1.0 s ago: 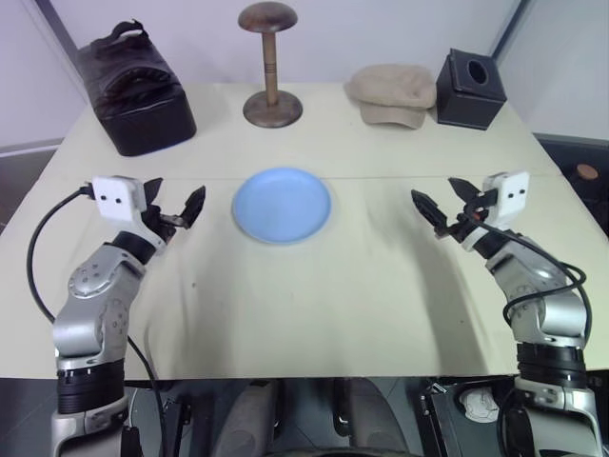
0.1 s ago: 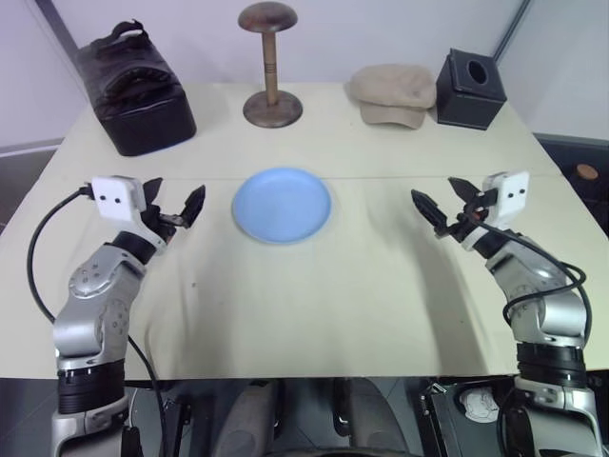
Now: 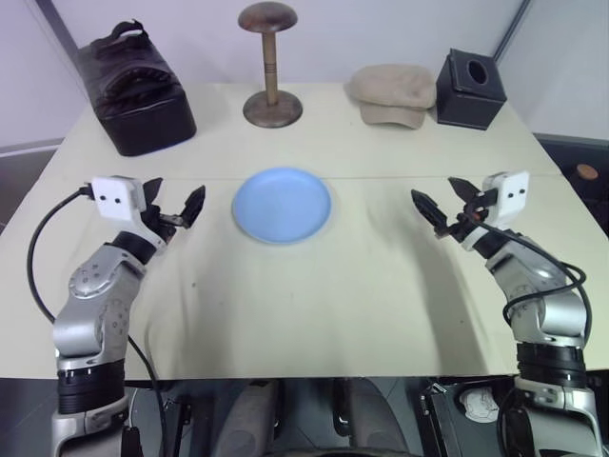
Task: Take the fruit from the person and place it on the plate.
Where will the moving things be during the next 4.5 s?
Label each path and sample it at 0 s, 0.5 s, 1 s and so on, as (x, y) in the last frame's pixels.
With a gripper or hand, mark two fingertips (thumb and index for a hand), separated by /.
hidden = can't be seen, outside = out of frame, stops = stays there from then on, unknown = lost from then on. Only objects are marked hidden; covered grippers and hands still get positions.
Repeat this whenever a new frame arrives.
yellow banana: hidden hidden (390, 76) (320, 104) (265, 127) (264, 132) (258, 133) (269, 142) (288, 185) (286, 180)
left gripper: (162, 178)/(205, 186) (162, 178)/(205, 186) (163, 178)/(205, 186) (161, 174)/(203, 185) (174, 167)/(212, 187) (229, 132)/(259, 160) (254, 136)/(278, 149) (259, 142)/(277, 161) (281, 184)/(290, 201) (265, 146)/(292, 166)
right gripper: (412, 190)/(448, 178) (411, 190)/(447, 178) (411, 190)/(447, 178) (392, 218)/(419, 199) (374, 241)/(396, 216) (367, 233)/(390, 210) (369, 238)/(394, 217) (366, 234)/(393, 213) (367, 238)/(396, 220) (369, 233)/(398, 216)
person's hand: outside outside (436, 36)/(440, 44) (355, 60)/(360, 68) (293, 80)/(298, 89) (289, 86)/(295, 93) (283, 88)/(289, 95) (452, 148)/(454, 158) outside outside

